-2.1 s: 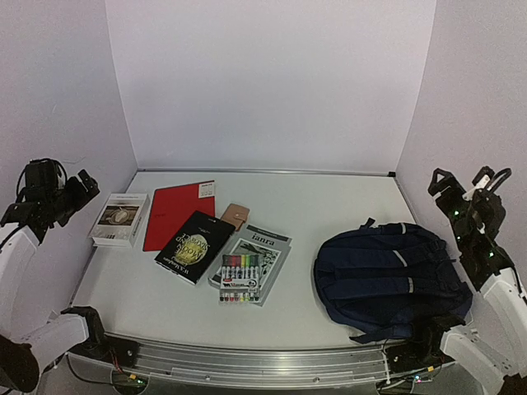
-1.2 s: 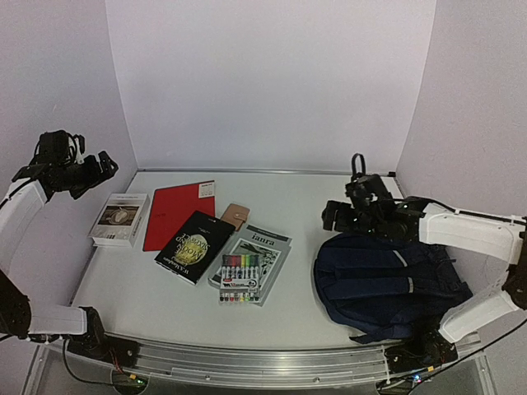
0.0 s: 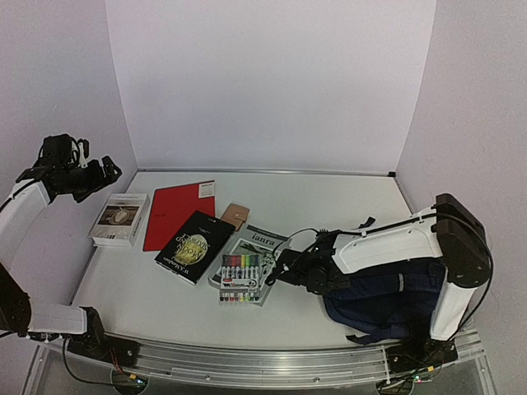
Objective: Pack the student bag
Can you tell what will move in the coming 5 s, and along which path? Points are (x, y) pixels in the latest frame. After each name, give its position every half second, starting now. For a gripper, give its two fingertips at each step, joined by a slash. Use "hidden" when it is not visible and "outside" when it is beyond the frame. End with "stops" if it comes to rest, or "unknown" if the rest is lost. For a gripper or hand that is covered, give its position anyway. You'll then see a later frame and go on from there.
navy blue backpack: (388, 280) (357, 232) (251, 140) (280, 234) (285, 236) (288, 236) (304, 235) (337, 237) (347, 274) stops
pack of coloured markers: (240, 279) (240, 279) (240, 279) (240, 281) (240, 279) (240, 278) (247, 275) (253, 274) stops
left gripper: (108, 156)/(121, 174) (108, 157)/(121, 175) (110, 158)/(123, 176) (114, 159)/(128, 178) (165, 180)/(182, 200) (212, 199)/(221, 218) (234, 208)/(236, 232) (271, 225)/(274, 232) (279, 252)/(281, 262) (284, 212)/(295, 234) (289, 221)/(296, 242)
right gripper: (317, 284)/(319, 290) (326, 187)/(330, 191) (296, 91)/(297, 95) (358, 153)/(354, 168) (343, 190)/(342, 210) (354, 218)/(350, 235) (363, 231)/(362, 238) (391, 219)/(389, 226) (375, 208)/(370, 227) (331, 207)/(329, 227) (317, 229)/(317, 246)

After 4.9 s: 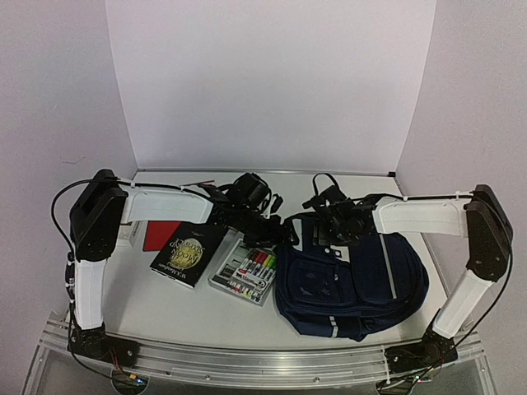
left gripper: (290, 221)/(297, 242) (288, 224)/(292, 241) (289, 232)/(292, 242) (288, 237)/(290, 244) (285, 239)/(286, 244) (279, 237)/(280, 243) (248, 198)/(256, 216) (243, 194)/(244, 210) (228, 193)/(231, 205) (229, 201)/(234, 211) (230, 206)/(232, 211)
right gripper: (317, 226)/(317, 244) (316, 237)/(318, 249) (322, 241)/(323, 249) (331, 237)/(332, 243) (343, 232)/(344, 237) (356, 233)/(357, 238) (365, 216)/(360, 229) (368, 208)/(360, 222) stops

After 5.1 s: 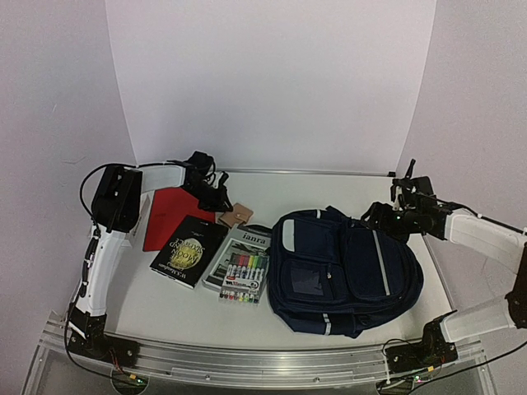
tan leather wallet: (236, 216) (234, 203) (238, 195) (255, 229) (264, 243) (265, 239) (276, 210) (276, 197) (277, 197) (284, 197) (314, 198)
left gripper: (230, 207)/(231, 211) (228, 192)/(230, 196) (234, 182)/(234, 185) (252, 212)/(252, 215) (261, 224)/(261, 227) (265, 220)/(264, 224) (261, 200)/(260, 204) (259, 190)/(259, 194) (262, 193)/(261, 197) (264, 197)/(263, 201) (273, 209)/(272, 216)
right gripper: (370, 207)/(361, 221) (367, 199)/(362, 210) (346, 196)/(349, 201) (310, 210)/(313, 217) (284, 218)/(281, 236) (273, 226)/(272, 234) (286, 202)/(286, 207) (287, 191)/(287, 195) (286, 189)/(286, 193) (288, 195)/(288, 199) (314, 197)/(315, 200)

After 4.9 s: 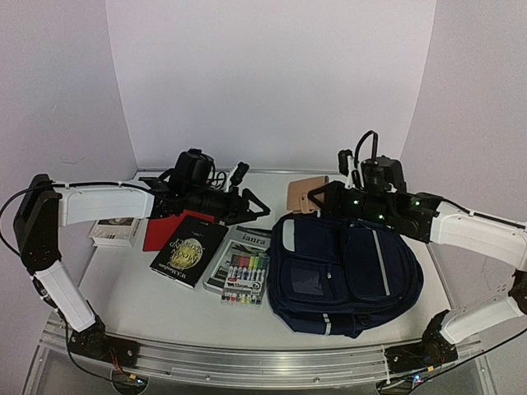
navy blue backpack: (343, 273) (343, 273) (342, 273) (330, 274) (310, 273) (307, 273) (317, 272) (319, 272) (319, 272) (315, 272) (303, 272)
tan leather wallet: (307, 194) (355, 220) (357, 228) (345, 230) (325, 234) (316, 237) (330, 233) (343, 230) (344, 229) (339, 229) (321, 233)
black book with gold moon: (189, 251) (189, 251) (189, 251) (183, 251) (162, 249) (160, 249) (160, 249) (160, 249) (160, 249) (158, 249) (152, 249)
grey ianra magazine: (242, 263) (242, 263) (241, 263) (229, 262) (211, 261) (208, 261) (208, 261) (208, 261) (208, 261) (206, 261) (197, 262)
pack of coloured markers: (245, 280) (245, 280) (244, 280) (230, 279) (209, 276) (206, 276) (206, 276) (206, 276) (206, 276) (204, 276) (195, 277)
left gripper: (269, 210)/(268, 213) (295, 209)/(297, 232) (325, 234)/(323, 250) (310, 246)/(306, 254) (285, 243)/(282, 250) (280, 241)/(277, 248) (298, 240)/(295, 248) (316, 239)/(312, 249) (321, 246)/(316, 256) (312, 247)/(307, 256) (290, 245)/(287, 252)
right gripper: (308, 193)/(309, 197) (353, 219)/(354, 224) (356, 226)/(357, 230) (345, 228)/(345, 231) (326, 231)/(327, 234) (316, 234)/(317, 237) (330, 231)/(331, 235) (344, 228)/(344, 232) (345, 228)/(345, 231) (339, 227)/(339, 231) (321, 231)/(322, 234)

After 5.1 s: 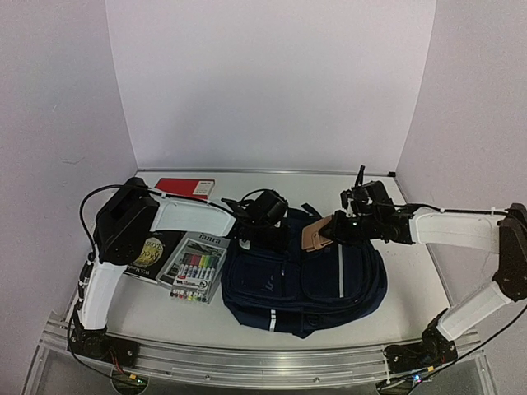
navy blue backpack: (301, 272) (300, 273) (298, 273) (296, 274) (292, 274) (289, 274) (289, 273) (287, 274) (283, 273) (272, 268) (275, 270)
tan leather wallet: (319, 234) (312, 235) (306, 237) (306, 239) (297, 240) (292, 240) (291, 239) (288, 242) (282, 242) (271, 238) (278, 235)
black book with gold moon: (151, 249) (149, 249) (147, 249) (147, 249) (145, 250) (145, 250) (145, 250) (144, 251) (140, 251) (126, 249) (124, 249)
grey ianra magazine: (196, 263) (194, 263) (193, 263) (191, 264) (187, 266) (184, 267) (184, 267) (183, 268) (180, 269) (169, 270) (168, 270)
pack of coloured markers: (194, 277) (193, 278) (192, 278) (190, 280) (187, 283) (185, 285) (184, 286) (184, 286) (181, 286) (170, 286) (169, 286)
red folder: (175, 208) (174, 208) (174, 208) (174, 208) (173, 208) (172, 207) (172, 207) (172, 207) (170, 207) (165, 204) (164, 204)
left gripper: (287, 244)/(284, 251) (286, 243)/(283, 250) (285, 242)/(282, 249) (283, 241)/(280, 248) (277, 241)/(273, 247) (272, 239)/(268, 245) (269, 236)/(265, 242) (266, 237)/(263, 243) (260, 236)/(257, 242) (251, 230)/(247, 236) (257, 227)/(254, 233)
right gripper: (319, 231)/(319, 235) (313, 233)/(314, 236) (307, 235)/(308, 238) (306, 238)/(306, 241) (297, 238)/(298, 242) (292, 238)/(293, 241) (290, 239)/(291, 242) (286, 240)/(287, 243) (279, 240)/(280, 243) (268, 236)/(269, 239) (277, 234)/(278, 237)

